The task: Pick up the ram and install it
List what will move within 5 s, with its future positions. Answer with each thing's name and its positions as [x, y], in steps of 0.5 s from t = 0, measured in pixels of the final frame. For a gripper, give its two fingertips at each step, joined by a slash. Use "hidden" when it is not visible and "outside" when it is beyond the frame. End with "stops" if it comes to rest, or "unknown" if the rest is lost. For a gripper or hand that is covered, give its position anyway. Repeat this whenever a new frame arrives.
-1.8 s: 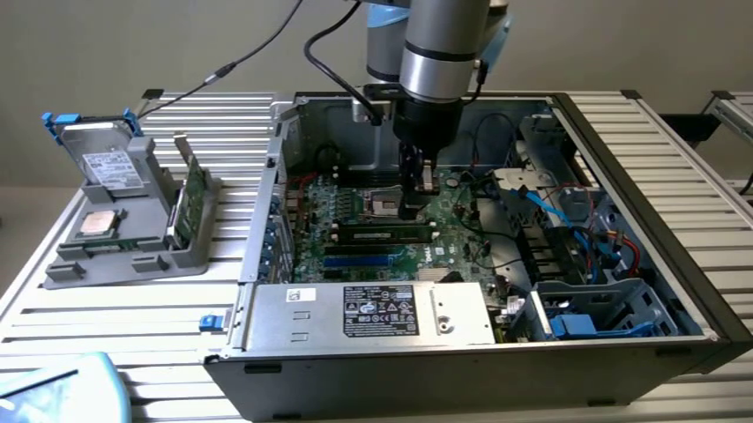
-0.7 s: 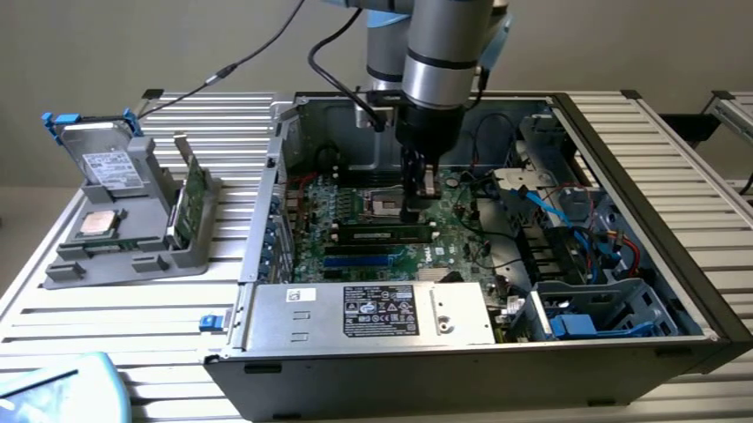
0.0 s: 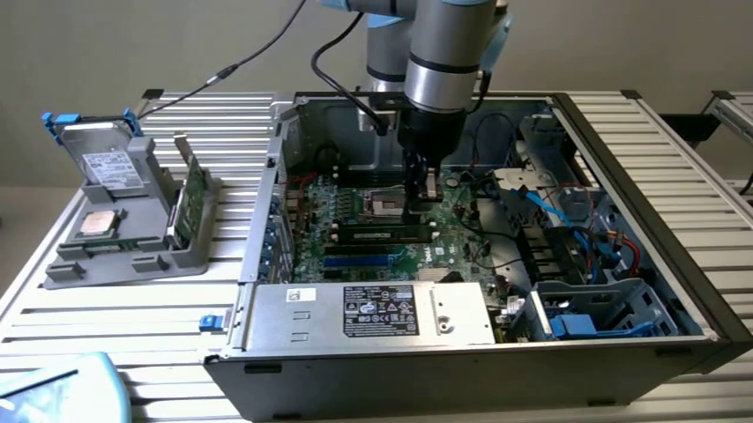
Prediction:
gripper: [409, 218]/[410, 218] [409, 221]/[409, 221] [409, 224]/[409, 224] [408, 226]/[408, 226] [407, 225]/[407, 226] [404, 224]/[404, 224] [403, 220]/[403, 220] [393, 220]/[393, 220] [383, 220]/[383, 221] stops

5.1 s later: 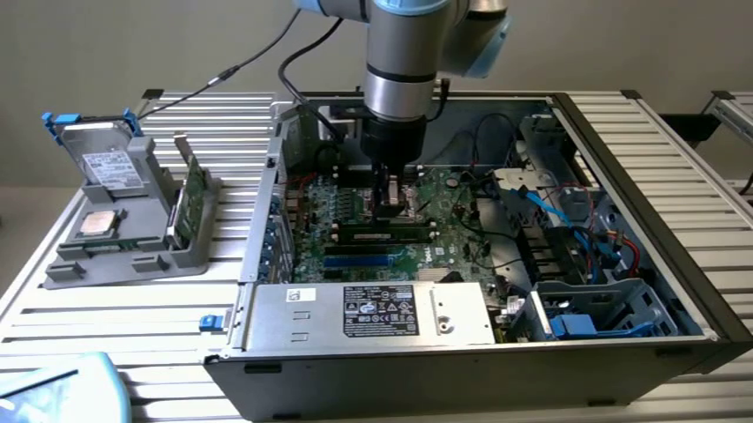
gripper: [380, 224]/[380, 224] [379, 227]/[379, 227] [380, 225]/[380, 225] [386, 218]/[386, 219] [393, 216]/[393, 217] stops

